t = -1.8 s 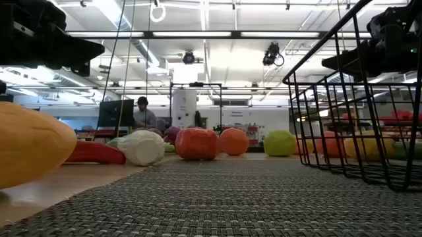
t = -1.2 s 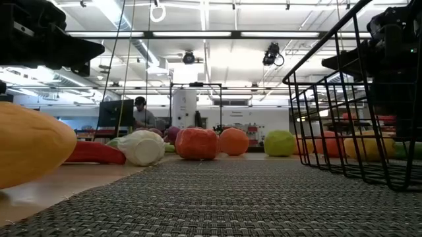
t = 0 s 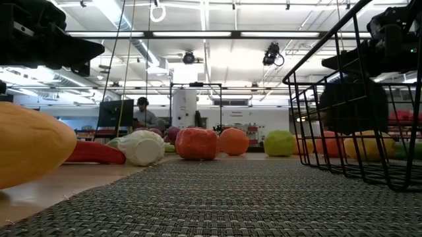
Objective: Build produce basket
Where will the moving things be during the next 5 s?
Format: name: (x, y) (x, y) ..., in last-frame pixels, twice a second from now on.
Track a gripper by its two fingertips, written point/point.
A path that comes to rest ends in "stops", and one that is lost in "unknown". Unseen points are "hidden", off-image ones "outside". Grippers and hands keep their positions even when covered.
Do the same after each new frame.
robot's left gripper: (105, 51)/(103, 50) (108, 30)/(107, 28) outside outside outside outside outside (174, 25)/(182, 7) (176, 21)/(184, 1) (186, 4)/outside (186, 4)/outside
robot's right gripper: (324, 65)/(324, 66) (324, 65)/(324, 66) (324, 65)/(324, 65) (324, 65)/(324, 65) (324, 64)/(324, 65) (325, 46)/(325, 46) (315, 12)/(315, 13) (280, 22)/(281, 23) (248, 12)/(249, 13) (244, 9)/(245, 11) (242, 1)/(242, 3)

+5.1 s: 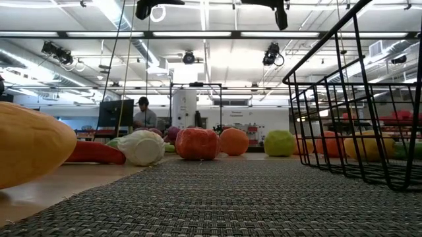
robot's left gripper: (186, 4)/outside (179, 15)/outside (170, 33)/(181, 15) (179, 55)/(193, 39) (185, 55)/(198, 40) (192, 50)/(205, 33) (192, 91)/(205, 77) (192, 118)/(201, 100) (190, 122)/(194, 124) (207, 129)/(194, 141) (198, 149)/(185, 159)
robot's right gripper: (242, 1)/(242, 2) (242, 15)/(245, 23) (264, 52)/(279, 66) (285, 78)/(301, 86) (276, 75)/(290, 83) (279, 77)/(295, 85) (286, 81)/(306, 91) (310, 82)/(336, 92) (311, 76)/(337, 89) (311, 72)/(335, 87) (308, 66)/(332, 83)

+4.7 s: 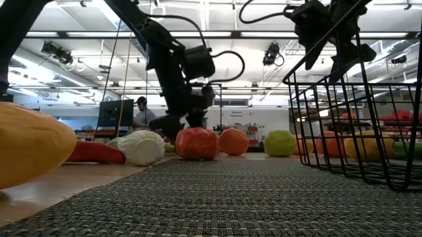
dark eggplant: (173, 147) (179, 141) (197, 116) (233, 65) (260, 29) (270, 17) (274, 11) (285, 15) (317, 58) (350, 101) (369, 135)
robot's left gripper: (202, 142)/(187, 154) (196, 151)/(188, 157) (213, 115)/(212, 117) (248, 56)/(253, 51) (275, 18)/(279, 9) (283, 7)/outside (286, 3)/outside (285, 5)/outside (247, 41)/(256, 26) (209, 72)/(214, 63) (207, 87)/(211, 80)
robot's right gripper: (310, 70)/(334, 85) (305, 64)/(329, 82) (296, 59)/(318, 77) (278, 21)/(292, 43) (277, 7)/(289, 31) outside/(289, 24) outside/(287, 13) (291, 8)/(293, 12) (321, 3)/(322, 9) (365, 16)/(370, 24) (372, 13)/(392, 37)

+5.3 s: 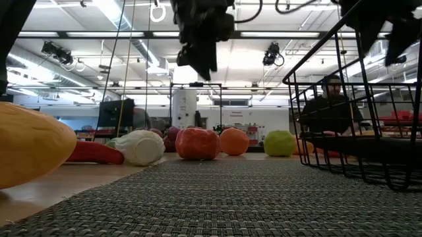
green cucumber: hidden hidden hidden hidden hidden hidden hidden (377, 128) (376, 97) (374, 45) (377, 48)
robot's left gripper: (210, 79)/(216, 70) outside outside outside outside outside outside outside (199, 5)/outside (198, 5)/outside (183, 50)/(191, 33)
robot's right gripper: (371, 58)/(396, 67) (368, 79)/(392, 80) (402, 117)/outside (381, 122)/(404, 116) (377, 127)/(400, 121) (397, 150)/(418, 142) (410, 162)/outside (398, 151)/(408, 148) (345, 93)/(356, 97) (356, 26)/(358, 40) outside

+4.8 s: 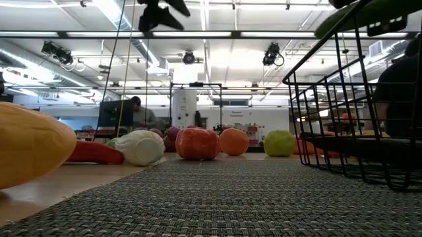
green cucumber: (373, 14) (384, 98) (391, 150) (394, 153) stops
red bell pepper: (197, 144) (197, 144) (197, 144) (197, 144) (204, 139) (230, 139) (244, 142) (245, 144) (245, 144) (241, 142) (235, 141)
robot's left gripper: (184, 32)/(190, 18) (187, 79)/(198, 60) (188, 118)/(192, 112) (191, 127)/(193, 123) (194, 143)/(199, 139) (203, 140)/(210, 135) (210, 119)/(215, 106) (237, 104)/(242, 88) (241, 123)/(248, 109) (244, 142)/(250, 135) (238, 126)/(241, 120)
robot's right gripper: outside/(405, 12) outside outside outside/(421, 30) outside/(419, 30) outside/(416, 31) outside/(411, 35) (399, 2)/(406, 37) (401, 0)/(408, 36) stops

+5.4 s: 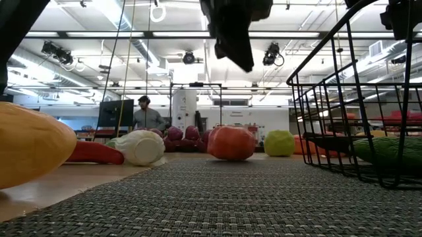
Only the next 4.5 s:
red bell pepper: (231, 143) (230, 144) (213, 144) (196, 144) (180, 144) (180, 144) (172, 142) (198, 93) (295, 9) (328, 3)
red chili pepper: (90, 152) (90, 152) (90, 152) (90, 152) (90, 152) (90, 152) (83, 153) stops
robot's left gripper: (250, 71)/(252, 67) (228, 112)/(229, 106) (233, 131)/(237, 127) (218, 163)/(220, 166) (193, 148)/(190, 147) (181, 150)/(180, 153) (162, 150)/(159, 153) (193, 105)/(196, 97) (300, 26)/outside (335, 12)/outside
robot's right gripper: (403, 1)/(409, 36) (403, 1)/(409, 36) (403, 0)/(409, 36) (402, 0)/(411, 35) (392, 7)/(401, 39) (388, 9)/(397, 41) (389, 9)/(396, 41) (408, 25)/(419, 47) outside outside

